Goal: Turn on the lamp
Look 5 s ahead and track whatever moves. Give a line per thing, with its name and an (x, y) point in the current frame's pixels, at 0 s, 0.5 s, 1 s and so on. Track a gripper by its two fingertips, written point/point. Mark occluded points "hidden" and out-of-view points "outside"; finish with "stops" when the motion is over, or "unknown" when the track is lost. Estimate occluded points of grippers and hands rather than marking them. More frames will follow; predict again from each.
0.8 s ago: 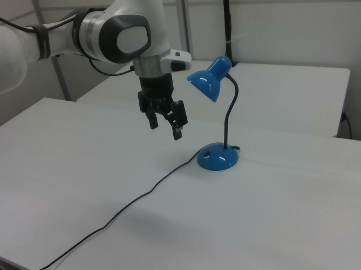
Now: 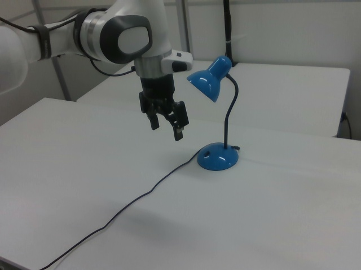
gripper: (179, 139)/(158, 129) (180, 139)/(158, 129) (174, 137)/(163, 132) (186, 130)/(185, 130) (194, 138)/(194, 137) (188, 146)/(188, 146) (194, 149)/(194, 149) (204, 148)/(204, 147) (210, 150)/(209, 150) (210, 151)/(210, 151) (213, 151)/(213, 151)

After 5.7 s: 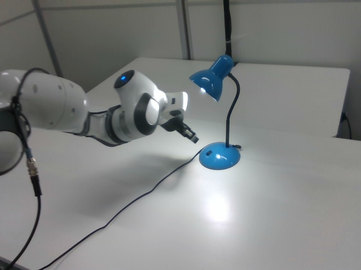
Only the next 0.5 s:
gripper: (198, 141)/(198, 141) (175, 142)/(174, 141)

